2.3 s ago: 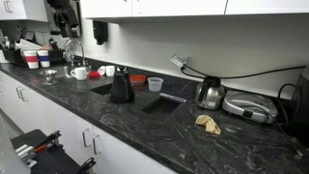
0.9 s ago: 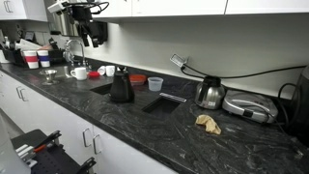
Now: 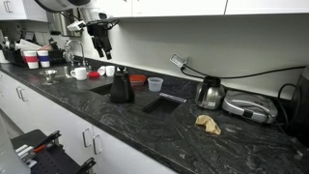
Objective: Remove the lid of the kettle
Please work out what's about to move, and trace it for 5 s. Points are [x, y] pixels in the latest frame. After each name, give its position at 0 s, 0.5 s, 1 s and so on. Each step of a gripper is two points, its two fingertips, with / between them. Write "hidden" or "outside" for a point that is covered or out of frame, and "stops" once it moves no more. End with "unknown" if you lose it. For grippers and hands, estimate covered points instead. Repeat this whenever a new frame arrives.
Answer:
gripper: [110, 59]/[103, 57] [116, 64]/[109, 61] [117, 63]/[110, 61] [122, 66]/[116, 63] [126, 65]/[120, 62] [125, 66]/[120, 63] [126, 66]/[120, 64] [125, 68]/[119, 66] [124, 69]/[119, 67] [124, 70]/[121, 69] [124, 70]/[122, 69]

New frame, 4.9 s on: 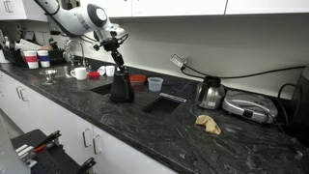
black kettle lid: [121, 71] [122, 69] [123, 67] [120, 65] [103, 62] [99, 62] [90, 68] [80, 77] [77, 88] [78, 94] [81, 94]
gripper: [124, 70]/[122, 69] [127, 70]/[125, 68] [129, 67]/[127, 65] [121, 63]/[118, 62] [106, 61]/[102, 60] [102, 61]/[96, 60] [97, 65]/[91, 64] [83, 75]/[77, 74] [82, 88]/[75, 86] [83, 92]/[76, 91] [86, 91]/[80, 90]

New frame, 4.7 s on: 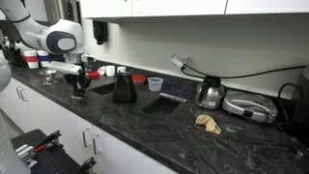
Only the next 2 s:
black kettle lid: [78, 95] [82, 93] [85, 95] stops
gripper: [84, 93]/[77, 92] [87, 91]/[81, 90] [90, 91]/[80, 90] [95, 88]/[81, 85] [94, 79]/[79, 76]

